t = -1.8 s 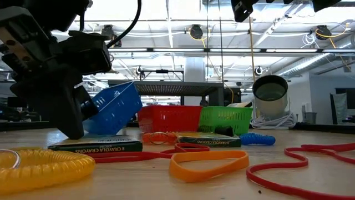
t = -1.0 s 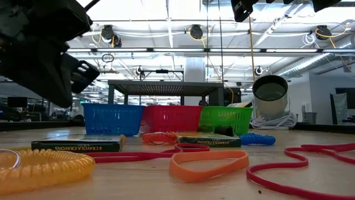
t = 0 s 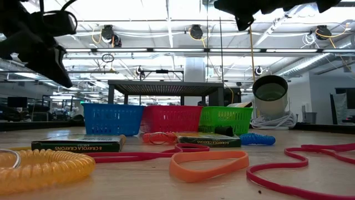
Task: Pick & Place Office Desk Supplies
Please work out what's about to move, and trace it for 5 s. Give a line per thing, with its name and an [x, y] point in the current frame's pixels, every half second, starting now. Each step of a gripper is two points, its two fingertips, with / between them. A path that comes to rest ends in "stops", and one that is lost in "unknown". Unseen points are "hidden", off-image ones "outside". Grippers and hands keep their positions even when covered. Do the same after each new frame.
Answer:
blue plastic basket: [113, 119] [115, 119] [116, 119] [122, 119] [131, 119] [136, 119] [141, 119] [141, 119] [139, 119] [136, 119] [135, 119]
red plastic basket: [170, 119] [171, 119] [173, 119] [179, 119] [187, 119] [192, 119] [197, 119] [197, 119] [195, 119] [193, 119] [192, 119]
green plastic basket: [225, 121] [226, 121] [227, 121] [231, 121] [238, 121] [243, 121] [248, 121] [248, 121] [246, 121] stops
black mesh monitor stand: [166, 99] [167, 99] [168, 99] [172, 99] [176, 98] [178, 98] [183, 97] [183, 97] [181, 98] [178, 99] [177, 99]
robot's left gripper: [72, 87]/[72, 87] [75, 103]/[75, 103] [91, 108]/[91, 108] [97, 108]/[97, 108] [94, 111]/[94, 111] [109, 101]/[109, 101] [123, 79]/[123, 79] [132, 74]/[132, 74] [130, 90]/[130, 90] [129, 92]/[129, 92] [146, 73]/[146, 73]

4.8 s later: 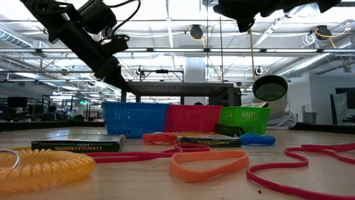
robot's left gripper: [132, 90]/[132, 90] [160, 53]/[160, 53] [180, 64]/[180, 64] [166, 52]/[166, 52] [160, 52]/[160, 52] [160, 52]/[160, 52] [151, 60]/[151, 60] [130, 80]/[130, 80] [125, 88]/[125, 88] [129, 96]/[129, 96] [137, 109]/[137, 109]
robot's right gripper: [219, 8]/[215, 16] [219, 8]/[215, 16] [218, 46]/[218, 49] [220, 71]/[220, 71] [228, 85]/[228, 85] [228, 96]/[228, 96] [225, 96]/[225, 96] [224, 96]/[224, 96] [234, 105]/[234, 105] [239, 108]/[239, 108] [241, 107]/[241, 107]

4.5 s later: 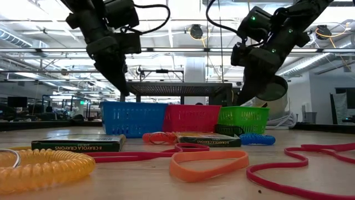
blue plastic basket: [134, 119] [134, 119] [134, 119] [133, 119] [132, 119] [130, 119] [123, 119] [118, 119] [115, 119] stops
robot's left gripper: [129, 96]/[129, 96] [137, 109]/[137, 109] [145, 106]/[145, 106] [141, 108]/[141, 108] [142, 108]/[142, 108] [144, 106]/[144, 106] [147, 131]/[147, 131] [149, 115]/[149, 115] [151, 108]/[151, 108] stops
robot's right gripper: [239, 108]/[239, 108] [241, 107]/[241, 107] [241, 108]/[241, 108] [246, 116]/[246, 116] [238, 126]/[238, 126] [226, 115]/[226, 115] [223, 110]/[223, 110] [220, 106]/[220, 106] [224, 108]/[224, 108] stops

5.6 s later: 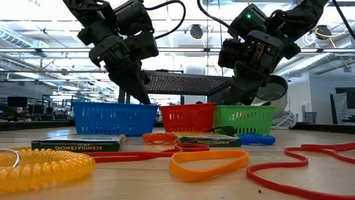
robot's left gripper: [149, 104]/[148, 103] [147, 98]/[147, 98] [147, 92]/[147, 92] [178, 74]/[178, 74] [170, 66]/[170, 67] [127, 81]/[127, 82] [82, 89]/[82, 89] [53, 90]/[52, 90] [53, 97]/[53, 97] [103, 93]/[102, 93] [125, 92]/[125, 92]
robot's right gripper: [227, 108]/[227, 108] [227, 108]/[227, 108] [227, 108]/[227, 108] [225, 110]/[225, 110] [220, 89]/[220, 89] [226, 79]/[226, 79] [226, 79]/[226, 79] [226, 79]/[226, 79] [226, 78]/[226, 78] [211, 43]/[211, 43] [207, 41]/[207, 41]

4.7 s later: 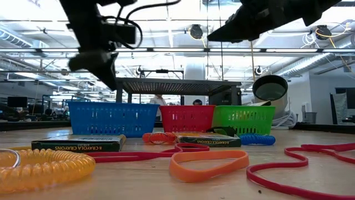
robot's left gripper: [115, 89]/[114, 90] [137, 95]/[137, 95] [146, 97]/[146, 97] [144, 98]/[144, 98] [179, 74]/[179, 74] [177, 88]/[177, 88] [181, 84]/[181, 84] [192, 68]/[192, 68] [145, 57]/[145, 57] [138, 82]/[138, 82] [147, 94]/[147, 94]
robot's right gripper: [209, 43]/[209, 43] [217, 59]/[217, 59] [223, 45]/[223, 45] [228, 48]/[228, 48] [228, 59]/[228, 59] [229, 65]/[229, 65] [229, 68]/[229, 68] [229, 68]/[229, 68] [232, 67]/[232, 67] [225, 69]/[225, 69] [226, 71]/[226, 71]

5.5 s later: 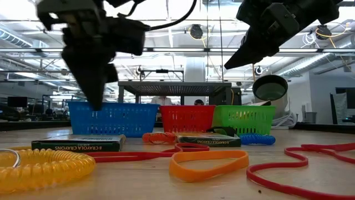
blue plastic basket: [113, 119] [114, 119] [119, 117] [122, 119] stops
robot's left gripper: [97, 111]/[97, 111] [69, 117]/[69, 117] [85, 109]/[85, 109] [92, 107]/[92, 107] [66, 46]/[65, 44] outside outside outside outside [17, 76]/outside [15, 119]/outside
robot's right gripper: [227, 72]/[227, 72] [227, 72]/[227, 72] [227, 72]/[227, 72] [227, 70]/[227, 70] [210, 14]/[210, 14] [212, 4]/[212, 4] outside outside [240, 26]/[240, 26] [237, 47]/[237, 47] [238, 50]/[238, 50]

